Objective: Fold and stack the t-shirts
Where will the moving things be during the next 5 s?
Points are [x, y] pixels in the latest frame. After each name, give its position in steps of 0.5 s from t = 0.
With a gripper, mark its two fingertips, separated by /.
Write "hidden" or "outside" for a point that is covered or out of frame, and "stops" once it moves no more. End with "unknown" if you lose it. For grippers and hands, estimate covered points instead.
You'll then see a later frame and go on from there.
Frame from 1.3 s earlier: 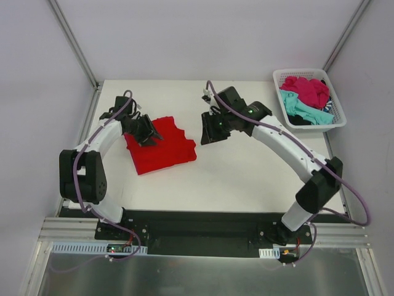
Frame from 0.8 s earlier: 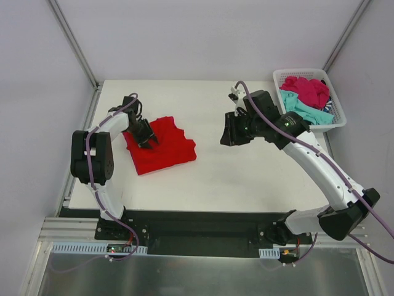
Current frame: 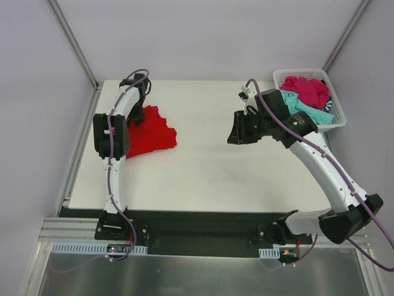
folded red t-shirt stack: [141, 133] [141, 133] [142, 132] [143, 131] [138, 128] [129, 121] [133, 120] [133, 119] [130, 115] [129, 107] [128, 104]
robot's left gripper: [127, 126]/[134, 125] [120, 114]/[128, 111] [130, 147]/[137, 144] [138, 148]/[144, 145] [129, 143]/[136, 142] [111, 137]/[117, 135] [120, 123]/[126, 121] [124, 129]/[130, 127] [120, 124]/[126, 121] [120, 112]/[126, 110] [121, 106]/[126, 103]
robot's right gripper: [228, 141]/[233, 140] [227, 153]/[232, 153] [225, 156]/[230, 155] [226, 156]/[231, 155] [228, 156]/[232, 155] [227, 158]/[232, 156] [227, 159]/[231, 157] [227, 160]/[232, 159] [228, 165]/[232, 163] [232, 167]/[236, 165] [233, 169]/[237, 168]

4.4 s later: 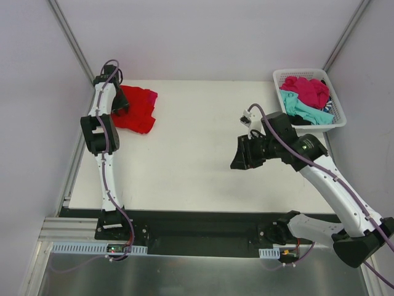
robot's left gripper: [120, 114]/[126, 111] [120, 105]/[126, 102] [124, 102]/[129, 98] [132, 94]/[138, 89] [143, 143]/[150, 138] [144, 146]/[152, 141] [145, 118]/[153, 114] [128, 127]/[135, 125] [126, 136]/[133, 133] [133, 130]/[139, 127] [139, 125]/[145, 122]
robot's right gripper: [231, 166]/[236, 165] [233, 169]/[238, 168] [228, 170]/[233, 169] [221, 168]/[226, 166] [222, 156]/[226, 156] [228, 159]/[231, 159] [235, 155]/[240, 155] [243, 158]/[247, 158] [248, 161]/[252, 161] stops

